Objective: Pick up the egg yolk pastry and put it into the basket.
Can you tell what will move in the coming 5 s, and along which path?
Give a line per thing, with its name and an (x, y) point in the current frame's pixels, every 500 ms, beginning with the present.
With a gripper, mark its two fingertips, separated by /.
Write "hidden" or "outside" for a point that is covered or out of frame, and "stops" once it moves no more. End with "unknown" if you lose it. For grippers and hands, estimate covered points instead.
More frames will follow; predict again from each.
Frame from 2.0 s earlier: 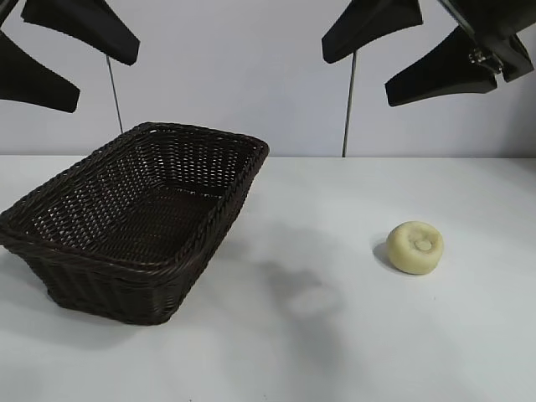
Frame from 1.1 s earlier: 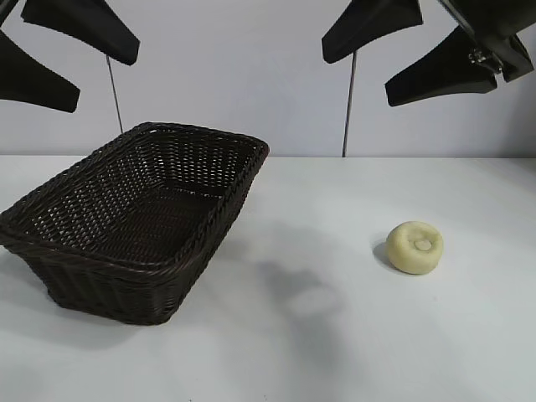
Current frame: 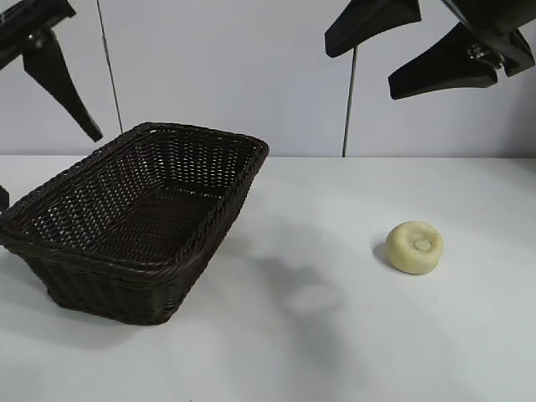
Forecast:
dark brown wicker basket: (137, 221) (137, 221) (137, 221) (140, 221) (146, 220) (154, 215) (164, 207) (187, 205) (204, 213) (205, 233) (202, 240)
robot's left gripper: (31, 202)/(92, 159) (13, 228)/(74, 188) (30, 267)/(86, 227) (42, 317)/(96, 279) (76, 294)/(86, 285) (48, 265)/(57, 259) (44, 220)/(54, 215) (77, 188)/(85, 186) (104, 195)/(112, 194) (110, 216)/(117, 214) (88, 220)/(129, 211)

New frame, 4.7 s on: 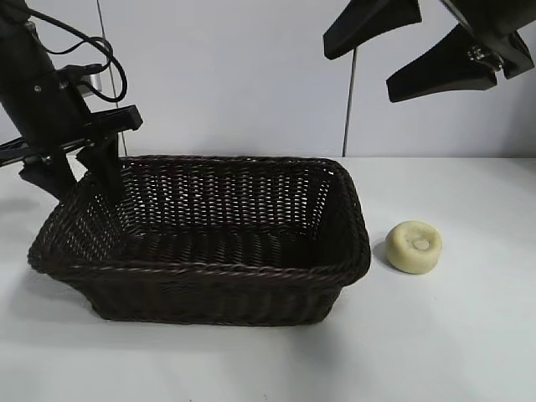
robot's left gripper: (103, 217)/(128, 211) (83, 201)/(125, 192) (24, 144)/(70, 144) outside outside outside stops
robot's right gripper: (333, 66)/(374, 96) (333, 66)/(374, 96) (333, 66)/(374, 96) (333, 66)/(374, 96) (333, 66)/(374, 96) (333, 67)/(373, 97) (332, 67)/(373, 97) (332, 67)/(373, 97) (332, 67)/(373, 97) (333, 67)/(373, 99) (429, 87)/(471, 118)

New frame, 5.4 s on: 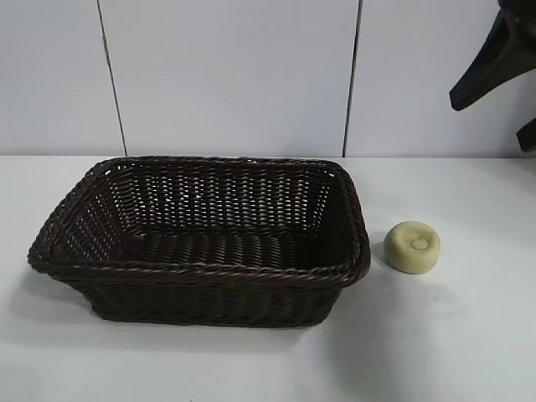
pale yellow egg yolk pastry: (414, 247) (414, 247) (414, 247) (414, 247) (414, 247) (413, 238) (411, 207) (396, 125) (266, 135) (188, 179) (189, 239)
robot's right gripper: (460, 117)/(505, 146) (430, 129)/(471, 154) (410, 190)/(450, 214) (386, 218)/(426, 239) (400, 221)/(442, 240) (411, 244)/(432, 253) (410, 202)/(412, 203) (397, 116)/(400, 118) (245, 119)/(247, 121) (176, 170)/(178, 171) (176, 223)/(193, 226)

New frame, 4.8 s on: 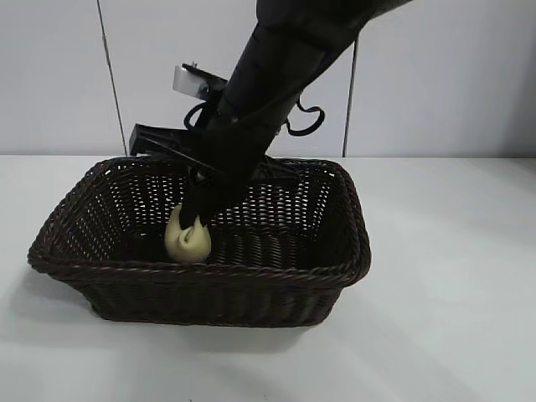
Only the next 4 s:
pale yellow egg yolk pastry: (188, 237) (191, 243) (193, 247) stops
robot's right gripper: (183, 228)/(187, 229) (161, 177)/(210, 186) (259, 130)/(308, 130) (393, 110)/(441, 109) (471, 105)/(521, 107) outside outside stops

